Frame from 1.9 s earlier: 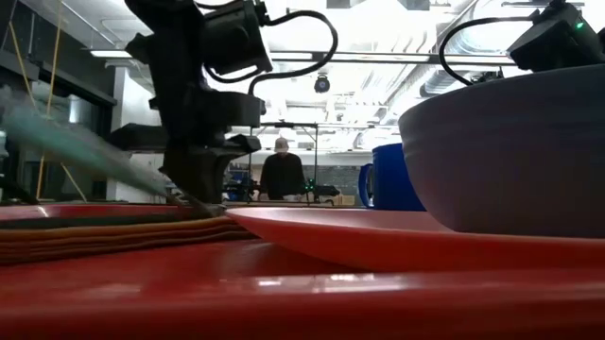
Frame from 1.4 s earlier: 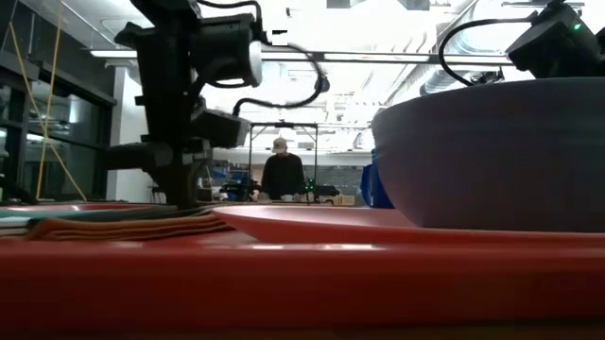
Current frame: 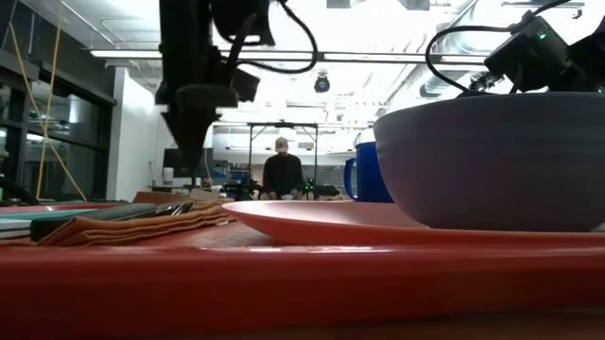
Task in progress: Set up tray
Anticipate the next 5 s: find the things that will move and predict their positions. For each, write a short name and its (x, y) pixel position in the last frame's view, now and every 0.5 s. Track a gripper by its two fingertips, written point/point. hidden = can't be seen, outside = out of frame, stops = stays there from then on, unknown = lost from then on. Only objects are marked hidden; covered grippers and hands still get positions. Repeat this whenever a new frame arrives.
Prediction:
red tray: (302, 272) (302, 273) (302, 274) (302, 272) (302, 261) (302, 254) stops
red plate: (420, 227) (422, 228) (426, 230) (431, 229) (459, 225) (479, 222) (483, 221) stops
gray bowl: (495, 162) (498, 162) (502, 159) (506, 160) (522, 169) (535, 174) (540, 174) (543, 174) stops
blue mug: (393, 174) (397, 176) (405, 180) (408, 181) (422, 183) (436, 184) (445, 184) (449, 184) (446, 184) stops
orange cloth napkin: (125, 224) (127, 224) (133, 226) (144, 225) (190, 221) (223, 218) (233, 217) (240, 217) (243, 217) stops
teal-handled spoon: (80, 213) (82, 214) (86, 214) (92, 215) (139, 218) (174, 219) (185, 219) (192, 219) stops
metal fork with pale handle: (83, 221) (85, 222) (90, 223) (98, 223) (159, 223) (204, 223) (215, 223) (223, 223) (226, 223) stops
black-handled knife: (104, 217) (106, 218) (112, 219) (125, 219) (195, 219) (243, 218) (254, 218) (261, 218) stops
robot's left gripper: (194, 171)/(195, 172) (251, 122)/(252, 122) (257, 116)/(257, 116) (257, 116)/(256, 116) (245, 119)/(244, 119) (247, 118)/(246, 119) (247, 118)/(246, 119) (247, 119)/(245, 119) (246, 119)/(245, 119) (237, 102)/(236, 102) (196, 72)/(194, 72)
robot's right gripper: (449, 216)/(450, 217) (453, 218)/(457, 223) (473, 234)/(480, 242) (482, 245)/(495, 254) (481, 226)/(492, 231) (489, 217)/(501, 223) (508, 225)/(520, 229) (517, 213)/(529, 217) (464, 128)/(474, 137) (402, 33)/(403, 49) (353, 71)/(353, 73)

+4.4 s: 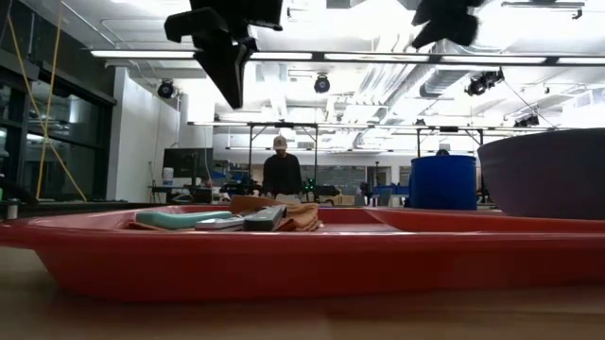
orange cloth napkin: (246, 217) (246, 217) (246, 217) (246, 217) (246, 217) (246, 217) (248, 218) (253, 218) (261, 219) (286, 220) (289, 220)
teal-handled spoon: (197, 219) (197, 219) (197, 219) (197, 219) (197, 219) (197, 219) (197, 219) (199, 220) (203, 220) (225, 222) (233, 222)
metal fork with pale handle: (229, 223) (229, 223) (229, 223) (229, 223) (229, 223) (229, 223) (230, 223) (232, 224) (242, 225) (298, 224) (308, 224)
black-handled knife: (266, 218) (266, 218) (266, 218) (266, 218) (266, 218) (266, 218) (267, 219) (272, 219) (285, 220) (346, 219) (354, 219)
robot's left gripper: (242, 110)/(240, 110) (207, 64)/(206, 64) (194, 116)/(193, 115) (213, 150)/(211, 149) (228, 142)/(227, 140) (235, 137)/(234, 136) stops
robot's right gripper: (410, 30)/(412, 47) (363, 61)/(362, 69) (311, 76)/(311, 76) (310, 128)/(310, 128) (292, 177)/(292, 177) (281, 193)/(281, 193) (283, 214)/(283, 214) (274, 230)/(274, 230) (301, 242)/(301, 242) (407, 264)/(407, 264) (372, 201)/(372, 201)

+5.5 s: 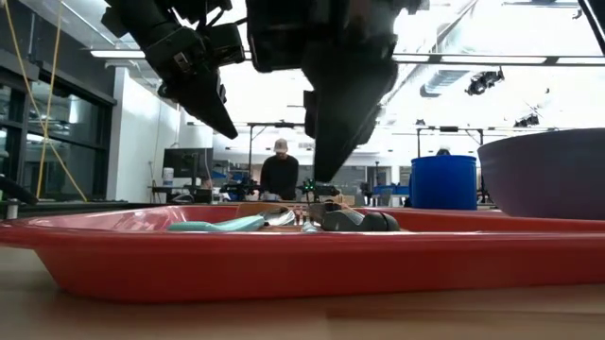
black-handled knife: (354, 219) (354, 219) (354, 219) (354, 219) (354, 219) (354, 219) (354, 219) (354, 219) (354, 219) (355, 219) (368, 219)
robot's right gripper: (321, 173)/(321, 173) (300, 174)/(300, 174) (350, 169)/(350, 169) (335, 180)/(335, 180) (322, 178)/(322, 178) (307, 175)/(307, 175) (311, 186)/(325, 195) (294, 189)/(317, 201) (304, 205)/(325, 213) (302, 206)/(320, 213) (306, 209)/(318, 214)

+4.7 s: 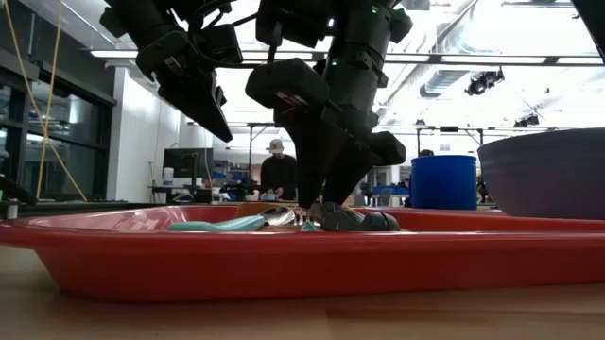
orange cloth napkin: (289, 220) (294, 220) (300, 221) (302, 220) stops
teal-handled spoon: (233, 222) (252, 222) (272, 222) stops
metal fork with pale handle: (308, 224) (317, 224) (325, 225) stops
black-handled knife: (355, 219) (377, 219) (398, 218) (399, 216) (397, 213) (401, 214) (392, 218) (383, 221) stops
robot's right gripper: (301, 208)/(319, 214) (309, 211)/(314, 212) (307, 210)/(307, 210) (302, 204)/(302, 204) (308, 198)/(308, 198) (316, 200)/(316, 200) (301, 195)/(311, 199) (296, 182)/(308, 187) (313, 121)/(313, 121) (351, 145)/(351, 145) (383, 90)/(383, 90)

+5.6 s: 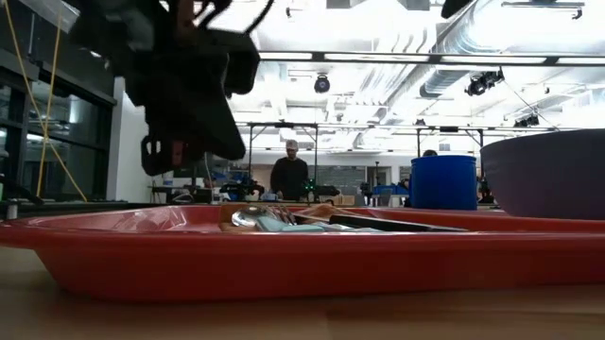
red tray: (306, 252) (306, 252) (306, 252) (306, 252) (306, 252) (306, 252) (304, 252) (298, 248) stops
red plate: (490, 221) (490, 221) (490, 221) (490, 221) (490, 221) (490, 221) (487, 221) (473, 220) (465, 220) stops
gray bowl: (546, 174) (546, 174) (546, 174) (546, 174) (546, 174) (546, 174) (545, 174) (533, 173) (525, 172) stops
blue mug: (443, 184) (443, 184) (443, 184) (443, 184) (443, 184) (443, 184) (442, 184) (430, 184) (423, 183) stops
orange cloth napkin: (304, 220) (304, 220) (304, 220) (304, 220) (304, 220) (301, 220) (293, 220) (259, 219) (237, 218) stops
teal-handled spoon: (274, 222) (274, 222) (274, 222) (274, 222) (274, 222) (271, 222) (257, 221) (187, 220) (142, 219) stops
metal fork with pale handle: (323, 224) (323, 224) (323, 224) (323, 224) (322, 224) (319, 224) (303, 224) (241, 222) (203, 221) stops
black-handled knife: (380, 223) (380, 223) (380, 223) (380, 223) (379, 223) (375, 223) (362, 223) (292, 222) (246, 221) stops
robot's left gripper: (240, 162)/(242, 154) (251, 194)/(254, 188) (246, 224)/(249, 220) (244, 230)/(247, 226) (250, 227)/(253, 223) (232, 241)/(235, 239) (213, 251)/(216, 249) (180, 252)/(181, 250) (138, 219)/(138, 219) (203, 124)/(203, 123) (181, 43)/(182, 42)
robot's right gripper: (443, 15)/(443, 15) (447, 19)/(447, 19) (449, 17)/(449, 17) (448, 17)/(448, 17) (448, 17)/(448, 17) (448, 17)/(448, 17) (448, 17)/(448, 17) (450, 17)/(450, 17) (452, 19)/(452, 19) (456, 7)/(456, 7) outside

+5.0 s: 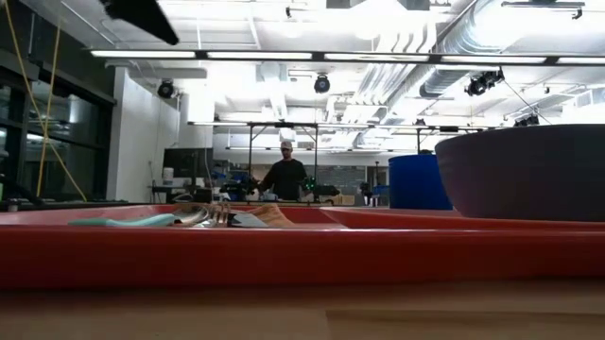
robot's left gripper: (181, 43)/(182, 42) (139, 50)/(139, 48) (132, 56)/(130, 53) (153, 57)/(151, 54) (177, 68)/(175, 66) (178, 78)/(177, 76) (180, 87)/(179, 85) (180, 79)/(179, 77) (154, 11)/(151, 10) outside (134, 58)/(128, 56)
robot's right gripper: outside outside outside outside outside outside (459, 10)/(459, 10) outside outside (487, 2)/(487, 2) (484, 8)/(484, 8)

